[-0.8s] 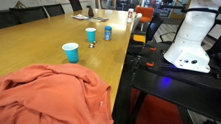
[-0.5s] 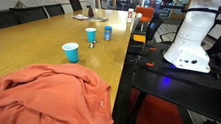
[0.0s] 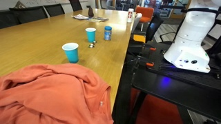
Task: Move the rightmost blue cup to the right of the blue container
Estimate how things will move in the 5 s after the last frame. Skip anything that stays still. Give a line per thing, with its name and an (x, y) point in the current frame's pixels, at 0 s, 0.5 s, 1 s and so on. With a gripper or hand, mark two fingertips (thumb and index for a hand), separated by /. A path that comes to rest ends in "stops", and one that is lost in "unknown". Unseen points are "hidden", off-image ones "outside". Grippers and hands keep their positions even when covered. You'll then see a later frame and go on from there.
human hand: outside (210, 29)/(208, 31) (208, 33)/(205, 37) (205, 40)/(203, 44) (202, 44)/(200, 47) (199, 47)/(197, 50) outside outside outside outside outside
gripper: outside outside outside/(97, 1) (96, 13)/(88, 14) (90, 21)/(82, 22) (89, 24)/(82, 27) (89, 25)/(82, 27) (90, 26)/(83, 28) (91, 30)/(84, 32) (89, 33)/(85, 35) (87, 34)/(87, 34)

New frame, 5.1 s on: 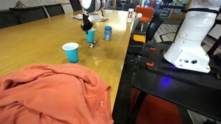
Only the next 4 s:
blue plastic cup: (90, 35) (90, 28) (98, 22) (109, 24) (116, 27) (119, 31) (120, 34) (119, 37) (119, 37)
gripper: (87, 34)/(87, 34) (87, 26)/(86, 26) (94, 19)/(94, 19) (108, 21)/(107, 21) (113, 25)/(113, 25) (117, 30)/(117, 30) (117, 32)/(117, 32) (116, 34)/(115, 35) (118, 25)/(113, 28)

